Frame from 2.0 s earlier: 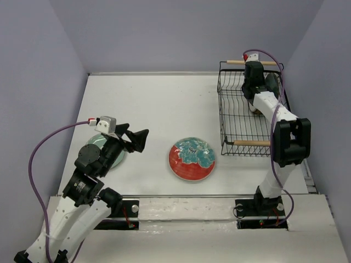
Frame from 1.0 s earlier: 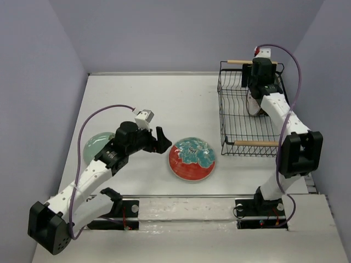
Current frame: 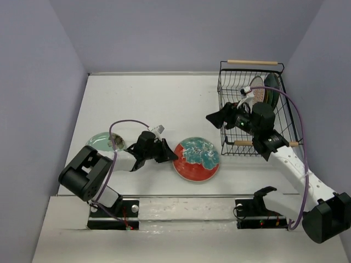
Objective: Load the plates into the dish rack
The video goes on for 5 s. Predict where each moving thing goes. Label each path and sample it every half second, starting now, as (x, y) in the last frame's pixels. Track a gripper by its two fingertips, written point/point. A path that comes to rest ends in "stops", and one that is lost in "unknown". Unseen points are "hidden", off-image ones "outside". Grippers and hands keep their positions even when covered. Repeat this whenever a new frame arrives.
red and teal floral plate: (196, 159) (190, 152) (180, 142) (172, 139) (217, 91) (243, 80) (250, 91) (244, 93) stops
robot's left gripper: (177, 157)/(177, 157) (165, 152)/(165, 152) (155, 134)/(155, 134) (147, 126)/(156, 129) (134, 124)/(152, 129) (137, 129)/(154, 134) stops
robot's right gripper: (205, 116)/(214, 114) (198, 118)/(206, 112) (183, 126)/(188, 116) (179, 130)/(179, 129) (219, 73)/(220, 73) (257, 77)/(259, 77) (257, 88)/(259, 88) (252, 92)/(254, 92) (252, 91)/(253, 92) (252, 92)/(253, 92) (251, 85)/(260, 86)

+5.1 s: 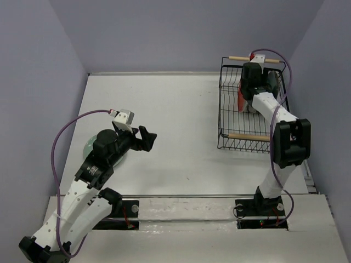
pale green plate with flower: (104, 151) (104, 151) (104, 151) (104, 151) (103, 152) (105, 152) (114, 152) (189, 70) (241, 61) (235, 68) (235, 80)
robot's left gripper: (139, 129)/(156, 134) (136, 128)/(153, 132) (102, 114)/(123, 118) (108, 118)/(128, 121) (116, 122)/(136, 126) (118, 123)/(137, 127) (106, 116)/(125, 122) (125, 125)/(143, 131) (133, 131)/(150, 136) stops
robot's right gripper: (251, 83)/(263, 84) (216, 68)/(231, 69) (144, 121)/(152, 119) (126, 144)/(134, 143) (116, 147)/(121, 148) (118, 150)/(118, 150) (130, 144)/(130, 144) (202, 74)/(202, 74) (254, 53)/(254, 53) (250, 63)/(250, 63) (248, 75)/(248, 75)

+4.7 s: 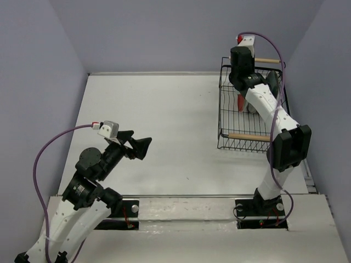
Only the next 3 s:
pale green plate with flower: (236, 71) (234, 87) (233, 88) (233, 89) stops
robot's right gripper: (251, 67)/(251, 67) (245, 79)/(245, 79) (244, 82)/(244, 82) (241, 80)/(247, 79) (236, 74)/(248, 74) (227, 74)/(245, 77) (239, 111)/(252, 105)

